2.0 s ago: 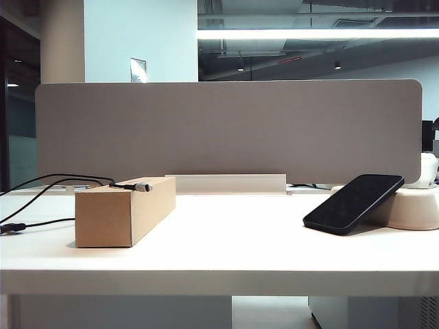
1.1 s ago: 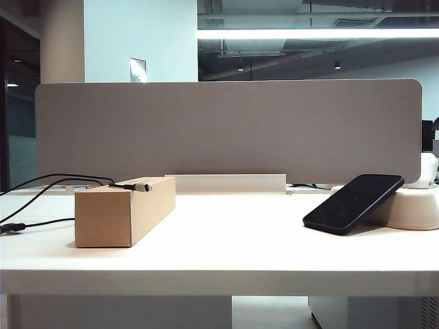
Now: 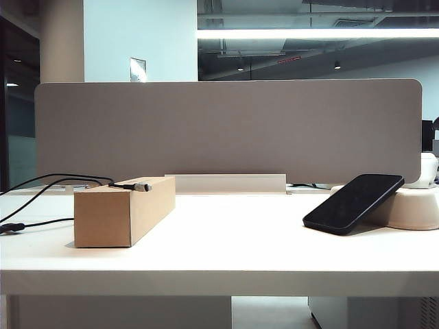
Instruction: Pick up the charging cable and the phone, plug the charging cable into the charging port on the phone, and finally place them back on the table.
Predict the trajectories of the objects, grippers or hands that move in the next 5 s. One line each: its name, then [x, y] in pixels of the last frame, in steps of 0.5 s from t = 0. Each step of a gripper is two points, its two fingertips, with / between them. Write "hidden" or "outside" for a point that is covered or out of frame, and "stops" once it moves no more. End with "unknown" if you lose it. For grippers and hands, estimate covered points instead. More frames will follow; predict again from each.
black smartphone: [354, 204] [354, 204] [354, 204] [354, 204] [354, 204] [354, 204] [354, 204] [354, 204] [338, 194] [337, 194] [342, 104]
robot's left gripper: outside outside outside [7, 57]/[9, 56] [53, 68]/[55, 68] [87, 113]/[88, 113] [95, 76]/[97, 75] [95, 76]/[97, 76] [95, 76]/[97, 76] [95, 77]/[96, 77] [112, 113]/[113, 113]
robot's right gripper: outside outside outside [420, 151]/[430, 157] [383, 173]/[423, 201] [368, 188]/[401, 220] [358, 198]/[393, 232] [326, 199]/[358, 230] [338, 212]/[351, 223] [332, 208]/[334, 210] [334, 122]/[336, 125]

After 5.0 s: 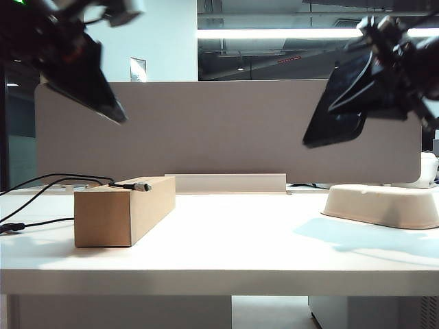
black smartphone: [342, 100] [355, 88] [359, 84] [359, 84] [358, 84] [356, 83] [355, 83] [355, 83] [352, 70] [315, 24] [300, 3]
black charging cable: [55, 184] [55, 184] [55, 184] [55, 184] [55, 184] [55, 184] [55, 184] [52, 182] [65, 152] [72, 133] [77, 118]
robot's left gripper: [117, 117]/[118, 117] [132, 150]/[132, 151] [115, 159]/[114, 161] [152, 145]/[151, 147] [149, 166]/[142, 172] [141, 180]/[133, 187] [143, 183]/[136, 190] [140, 192]/[137, 195] [165, 128]/[164, 129] [200, 41]/[200, 41] [203, 14]/[204, 14]
robot's right gripper: [334, 118]/[337, 121] [348, 98]/[351, 100] [350, 100]/[352, 103] [349, 100]/[351, 103] [347, 99]/[350, 102] [346, 98]/[349, 101] [345, 98]/[348, 101] [345, 98]/[348, 101] [342, 90]/[344, 93] [305, 39]/[306, 43] [295, 13]/[296, 17]

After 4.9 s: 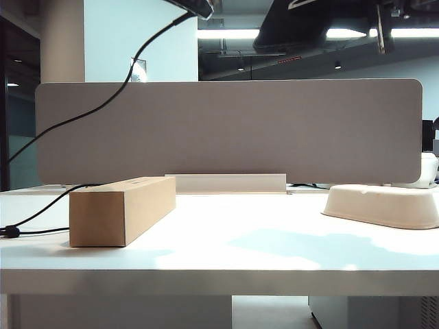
black charging cable: [77, 118] [81, 123] [82, 122] [80, 108] [80, 98] [81, 100] [83, 103] [84, 104] [84, 104] [85, 107] [89, 115]
robot's left gripper: [203, 11]/[204, 11] outside outside outside outside outside outside outside outside outside outside
robot's right gripper: [294, 17]/[295, 21] outside outside outside outside outside outside outside outside outside outside

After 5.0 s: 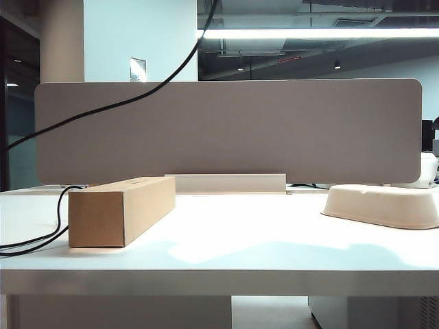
black smartphone: hidden hidden [356, 137] [365, 179] [374, 191] [381, 200] stops
black charging cable: [88, 113] [112, 158] [128, 182] [131, 180] [133, 182] stops
robot's right gripper: outside outside [350, 150]/[352, 153] [361, 193]/[364, 196] [369, 205]/[379, 215] [372, 201]/[417, 238] [434, 208]/outside outside outside outside outside

